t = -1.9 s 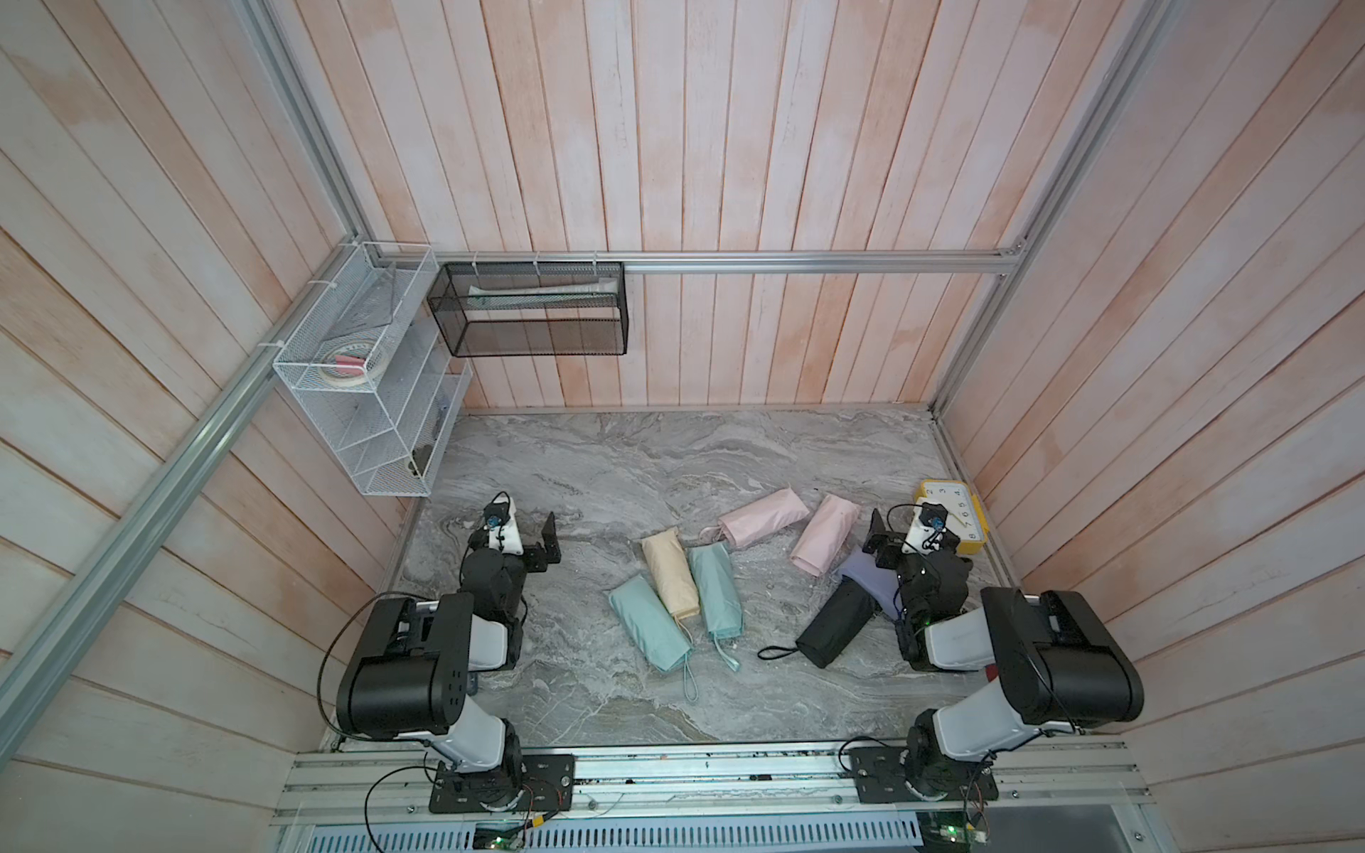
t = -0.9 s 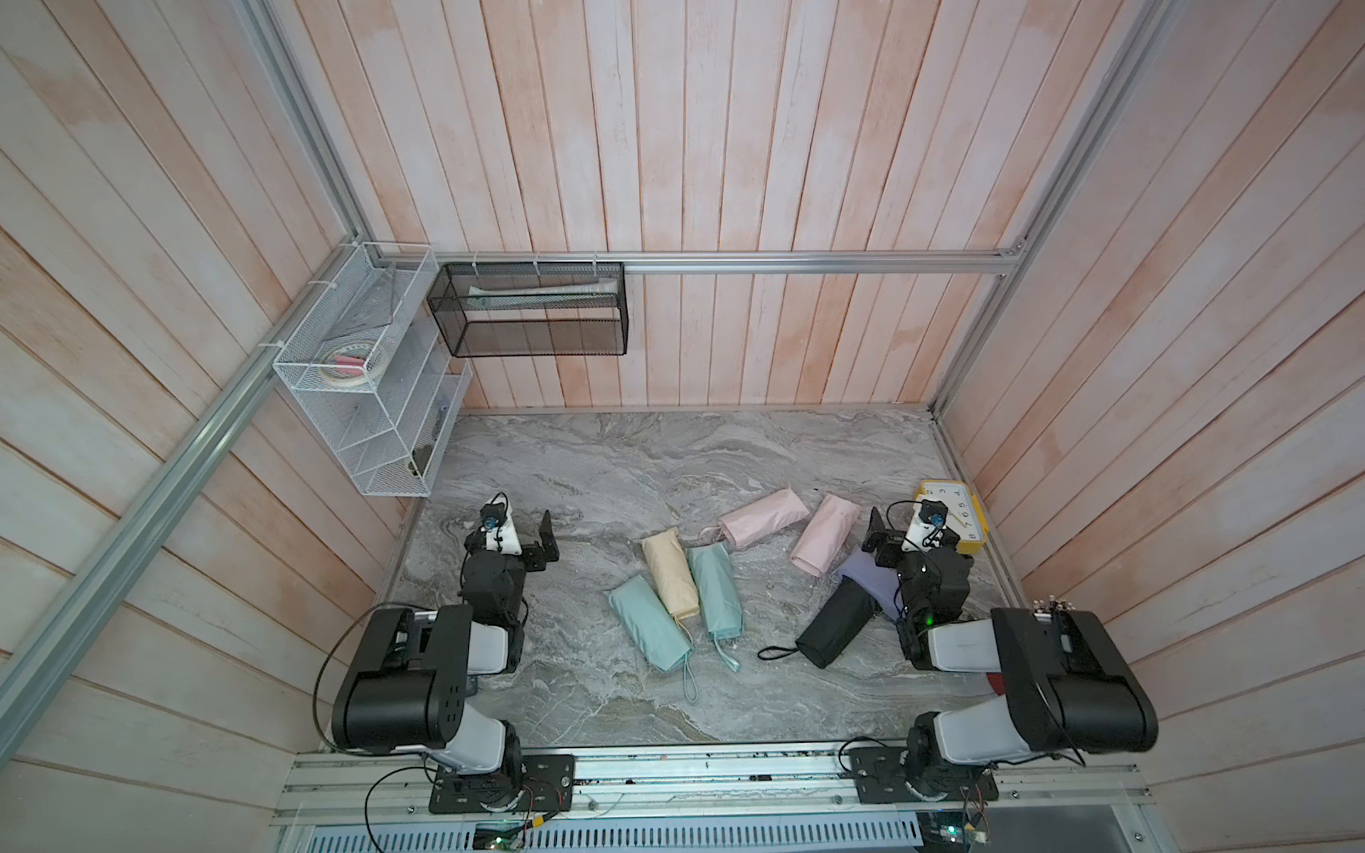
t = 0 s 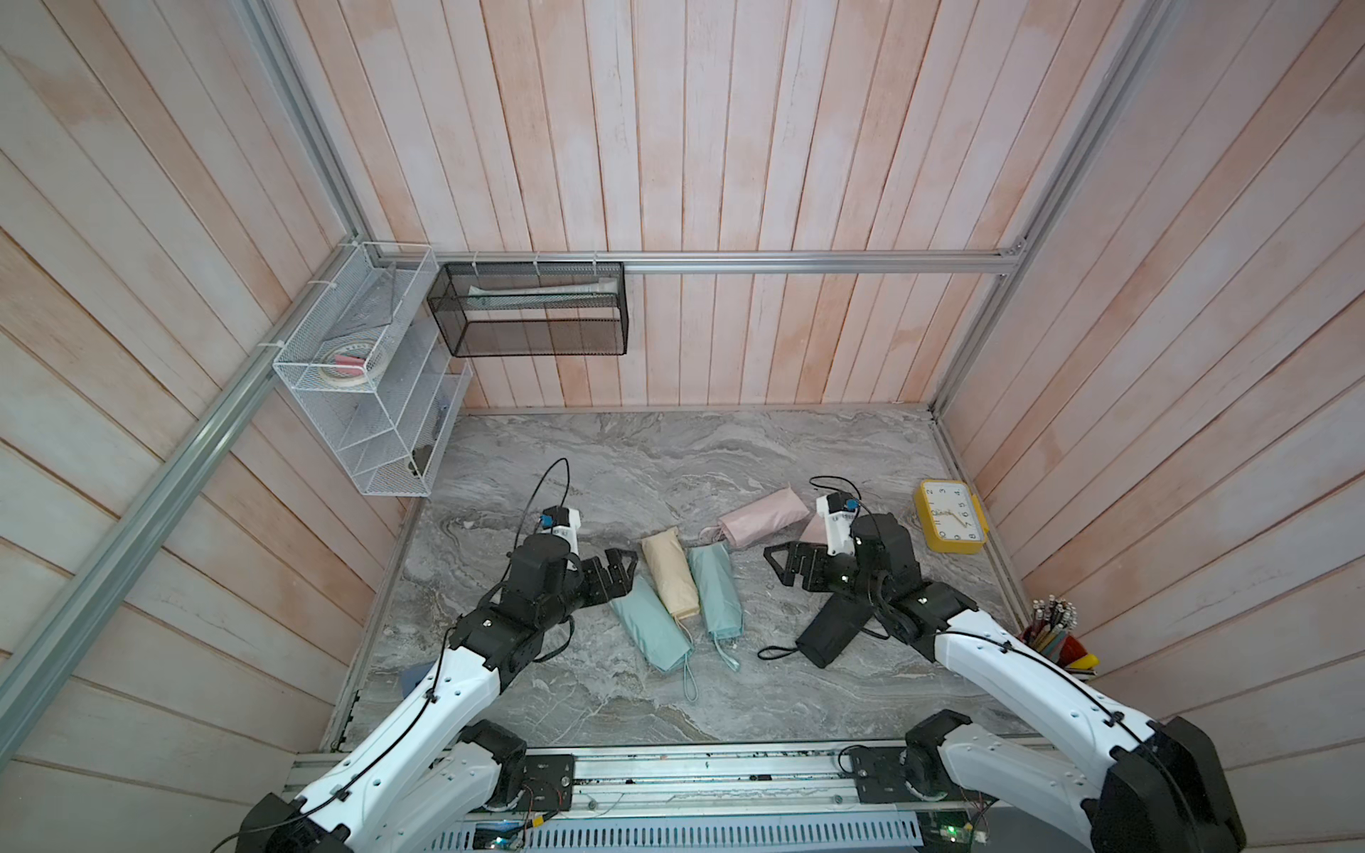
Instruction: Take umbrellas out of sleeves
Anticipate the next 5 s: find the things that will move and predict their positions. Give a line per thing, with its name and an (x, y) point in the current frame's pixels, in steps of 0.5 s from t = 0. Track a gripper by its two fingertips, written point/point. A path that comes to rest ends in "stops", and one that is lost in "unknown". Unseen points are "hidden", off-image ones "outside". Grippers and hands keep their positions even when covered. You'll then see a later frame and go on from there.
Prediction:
mint green umbrella sleeve: (648, 623) (648, 623) (648, 623) (649, 624) (637, 621) (626, 622) stops
left gripper: (636, 552)/(629, 582) (632, 565)/(633, 593) (629, 578)/(638, 603) (626, 582)/(629, 594) (610, 582)/(612, 591) (595, 586)/(597, 594) stops
right gripper: (781, 584)/(766, 550) (777, 603)/(757, 572) (774, 623)/(749, 593) (778, 632)/(754, 602) (773, 639)/(751, 608) (735, 652)/(714, 621) (675, 674)/(655, 644) (657, 691)/(635, 660) (649, 689)/(627, 663) (647, 681)/(629, 663) (643, 677)/(629, 663)

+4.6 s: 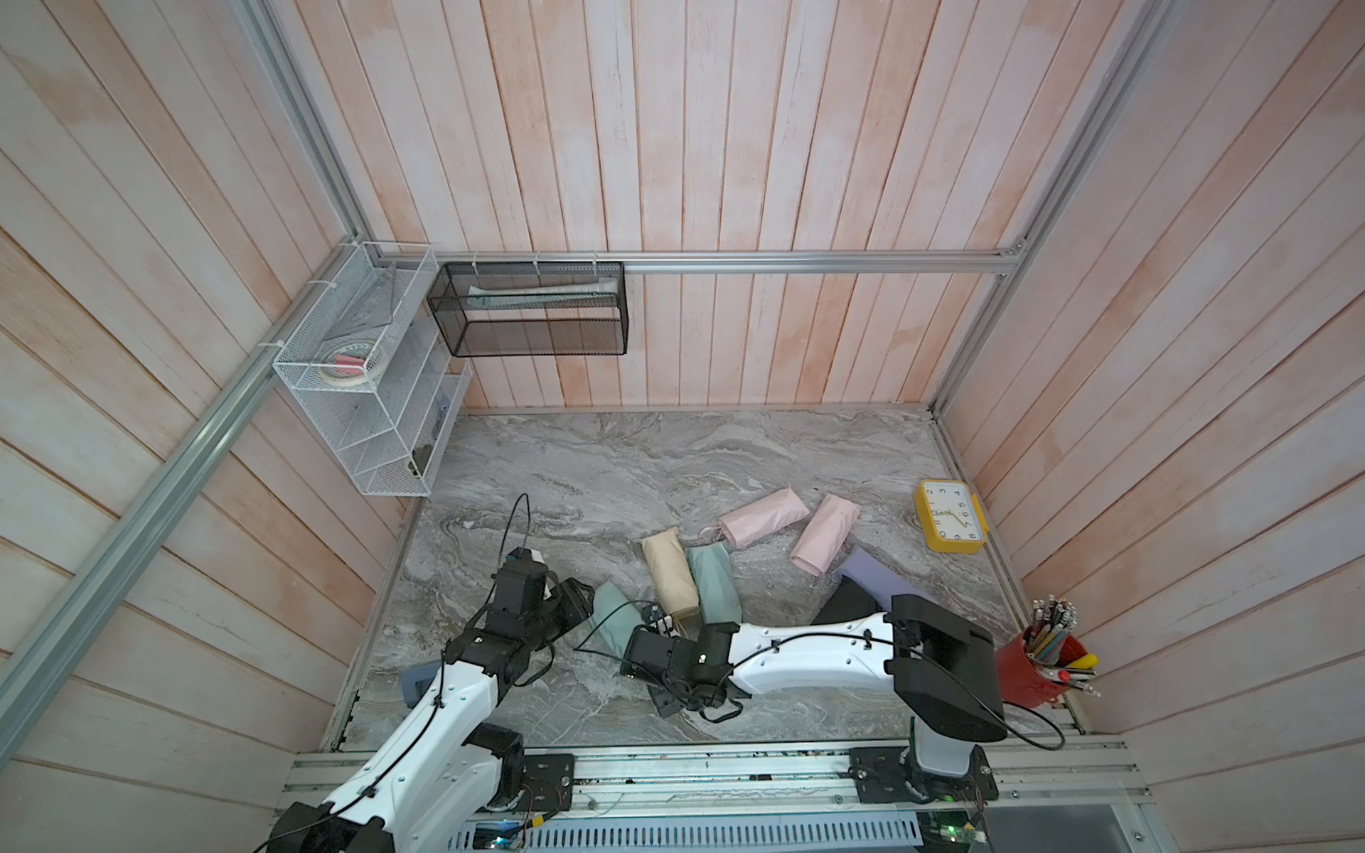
left gripper: (591, 586)/(593, 595) (591, 586)/(593, 595) (594, 588)/(596, 597) (595, 583)/(597, 595) (588, 587)/(590, 602) (582, 598)/(578, 625) (578, 604)/(571, 638) (580, 608)/(576, 625) (580, 610)/(580, 617) (569, 612)/(569, 618) (565, 610)/(565, 617)
right gripper: (646, 680)/(629, 663) (642, 676)/(629, 663) (644, 674)/(634, 665) (665, 665)/(658, 655) (670, 662)/(663, 651) (672, 661)/(666, 650) stops

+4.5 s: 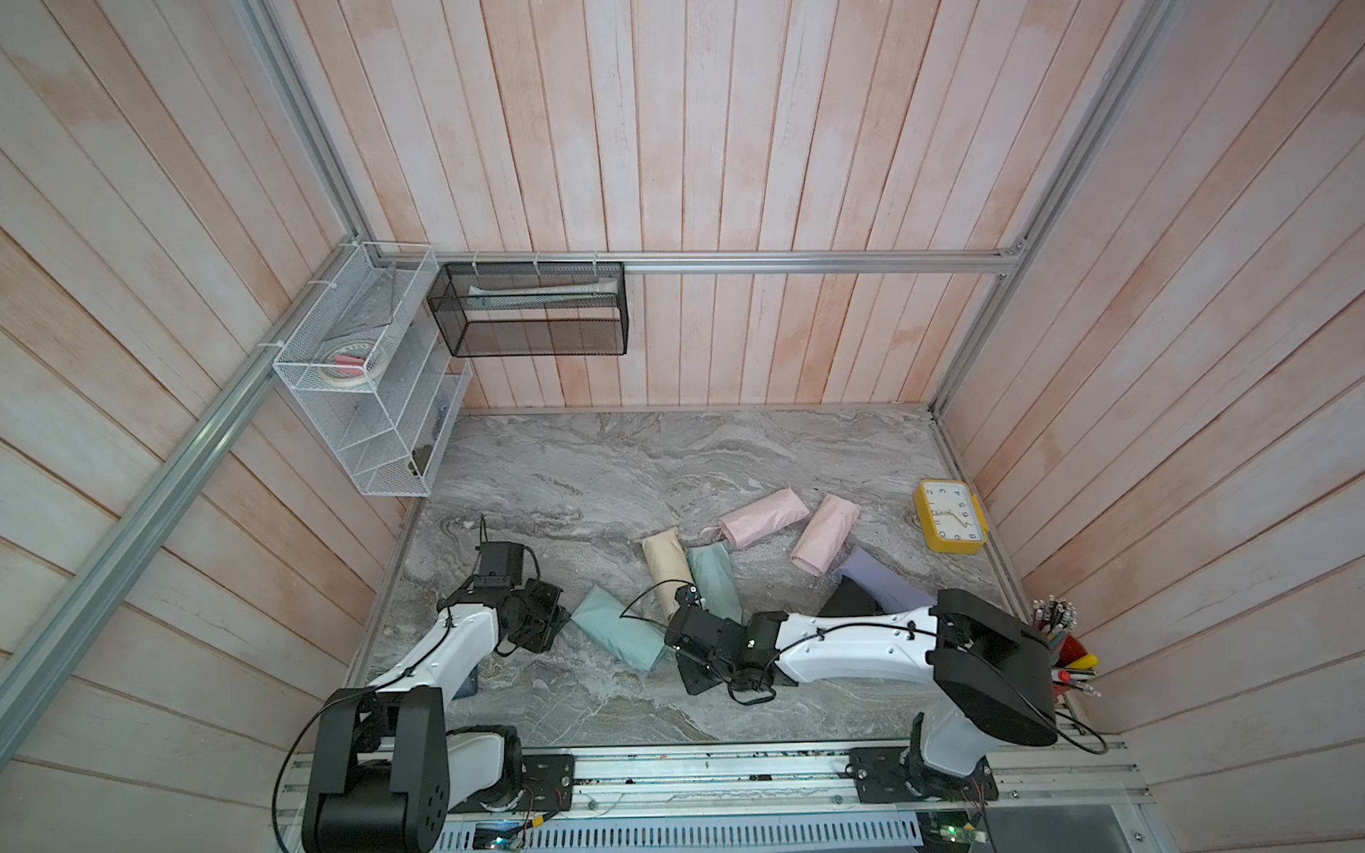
left gripper: (569, 612)/(569, 618) (565, 610)/(565, 617) (561, 608)/(561, 615) (558, 608)/(558, 614) (555, 608)/(555, 614) (554, 608)/(554, 614) (554, 601)/(551, 615) (563, 549)/(547, 580) (589, 545)/(572, 572) (600, 565)/(569, 582) (601, 575)/(569, 587)
right gripper: (676, 661)/(670, 650) (681, 662)/(676, 651) (687, 663)/(682, 652) (694, 666)/(690, 655) stops

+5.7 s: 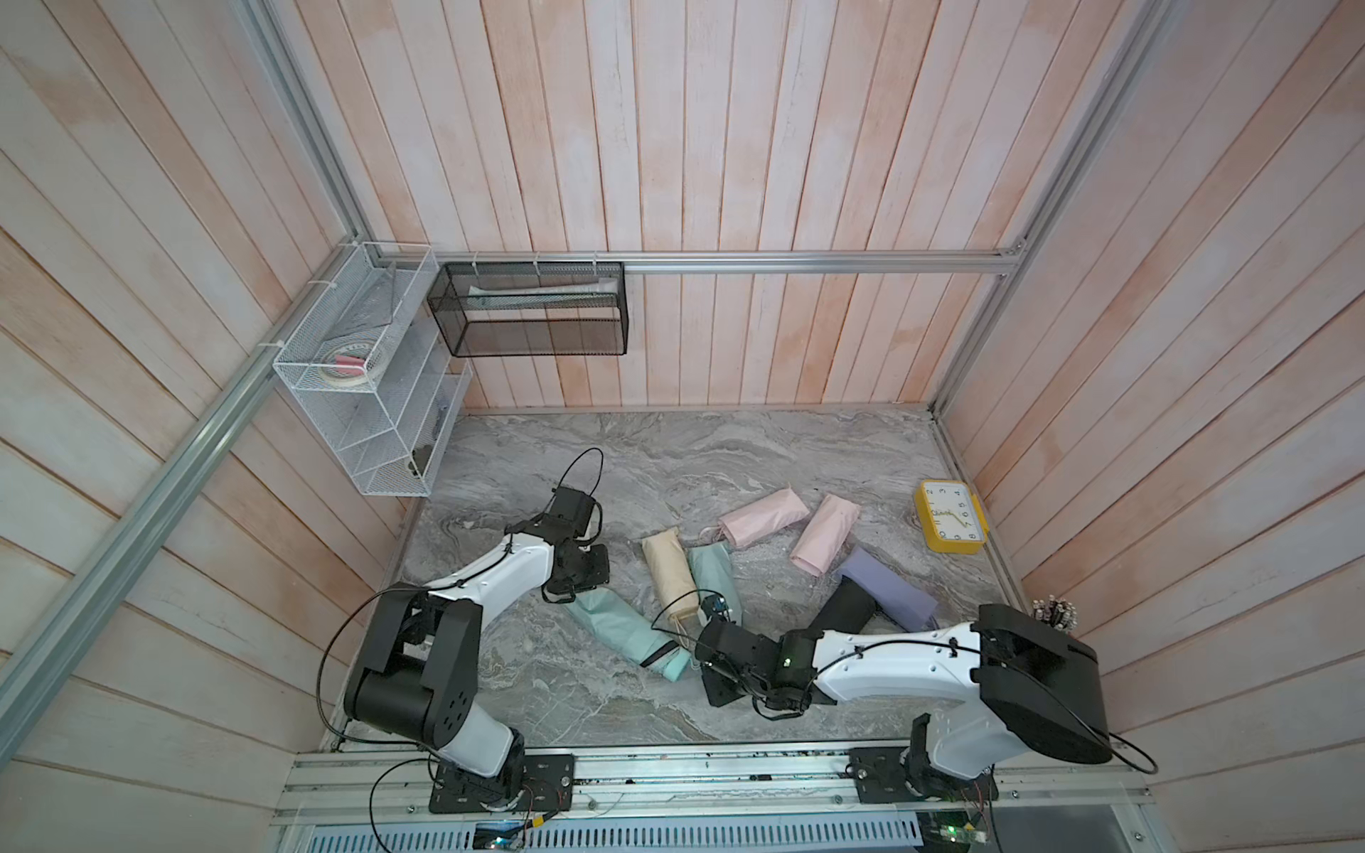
mint green umbrella sleeve: (616, 623) (610, 621) (601, 610) (593, 604) (584, 598) (582, 598) (582, 602) (579, 610) (576, 612) (569, 577) (552, 528)
left gripper: (595, 586)/(584, 591) (587, 582)/(578, 586) (576, 576)/(569, 580) (567, 571)/(561, 575) (558, 566)/(552, 570) (564, 560)/(549, 573) (573, 567)/(547, 583) (581, 591)/(547, 601) (572, 595)/(561, 599) (558, 562)/(549, 566) (543, 514)/(532, 519)

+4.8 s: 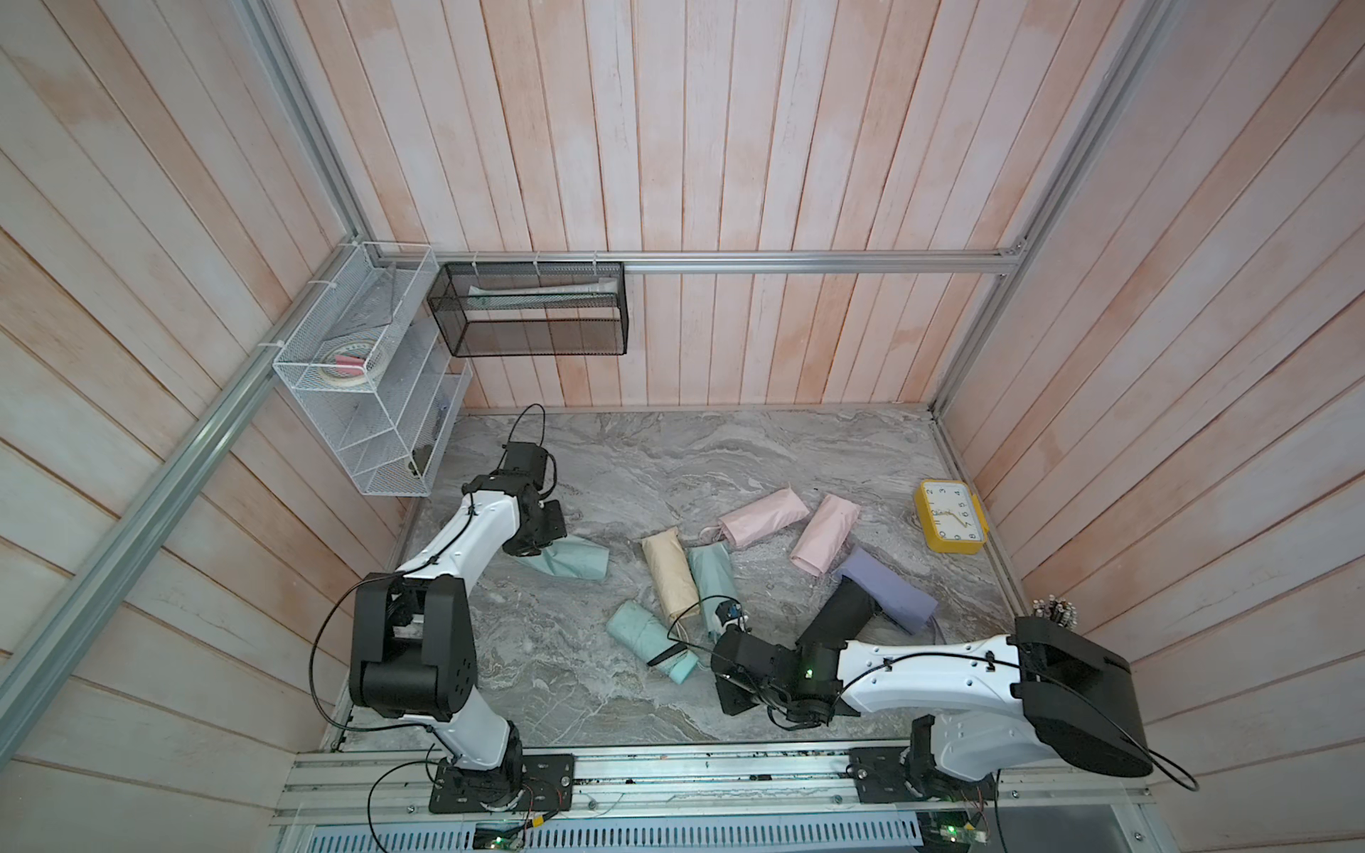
mint green umbrella sleeve: (565, 557) (533, 486) (518, 499) stops
mint green folded umbrella: (653, 642) (653, 642) (653, 642) (641, 633) (595, 601) (574, 574) hidden (572, 569) stops
left gripper: (550, 542)/(542, 546) (531, 473)/(518, 478) (554, 490)/(559, 520) (570, 524)/(582, 550) (562, 520)/(571, 552) (552, 520)/(559, 554) (600, 544)/(609, 572) (627, 540)/(638, 566) (636, 512)/(648, 537) (642, 516)/(653, 535) (648, 525)/(651, 533)
right gripper: (717, 680)/(712, 667) (712, 685)/(706, 659) (697, 691)/(687, 667) (664, 667)/(655, 647) (603, 624)/(591, 611) (586, 554)/(571, 539) (672, 583)/(657, 563) (691, 609)/(677, 589) (704, 623)/(689, 601) (719, 631)/(704, 610) (721, 638)/(706, 616)

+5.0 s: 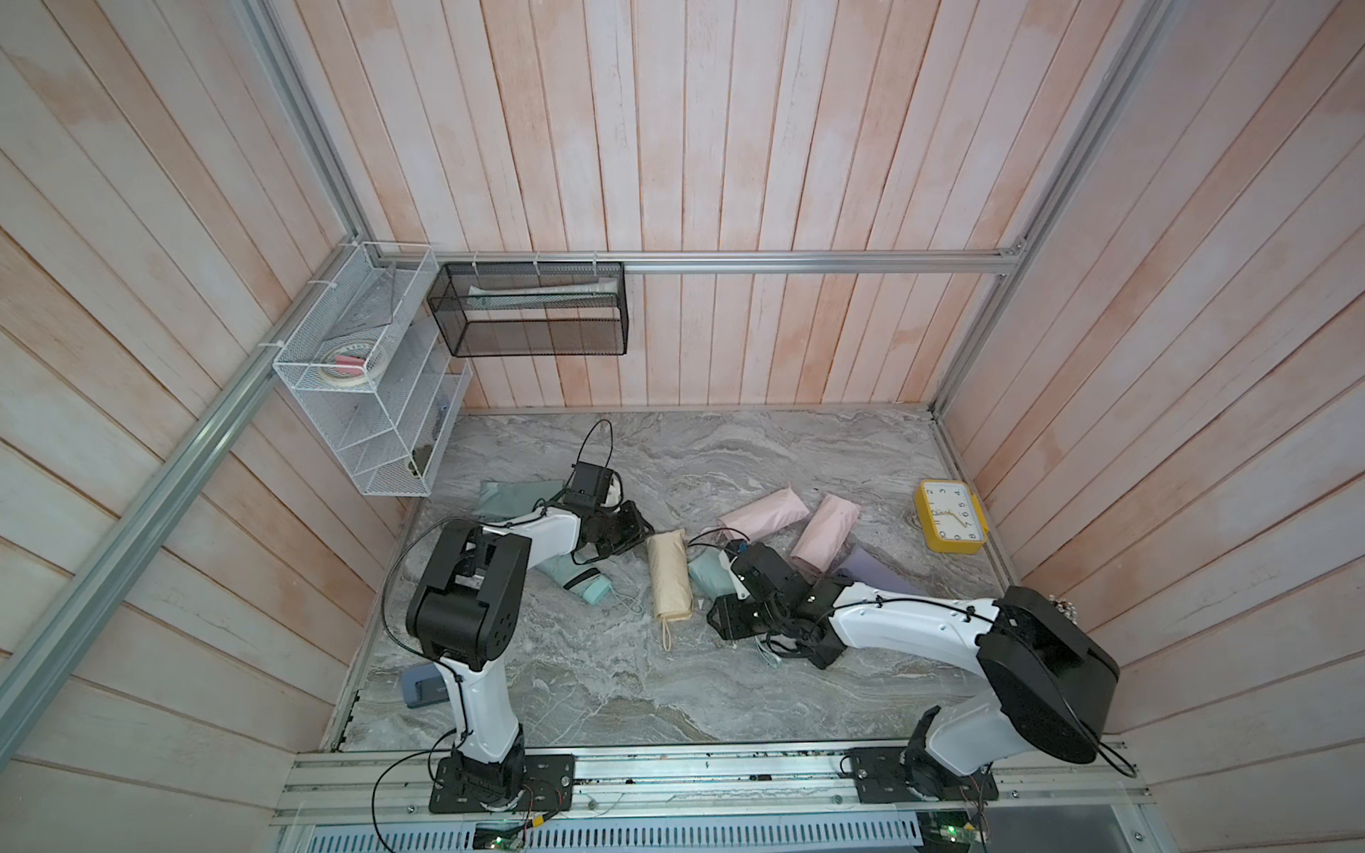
left gripper: (648, 525)/(651, 533) (635, 538)/(637, 546) (627, 546)/(629, 554) (627, 546)/(628, 554) (625, 547)/(625, 554) (621, 547)/(621, 554) (619, 544)/(619, 551) (622, 537)/(622, 543) (624, 532)/(624, 539) (625, 530)/(625, 537) (621, 510)/(629, 526)
right gripper: (721, 638)/(706, 616) (702, 654)/(686, 630) (694, 656)/(679, 632) (698, 640)/(688, 623) (694, 630)/(688, 621) (695, 630)/(688, 621) (698, 632)/(692, 623) (701, 635)/(695, 626) (703, 638)/(697, 630) stops

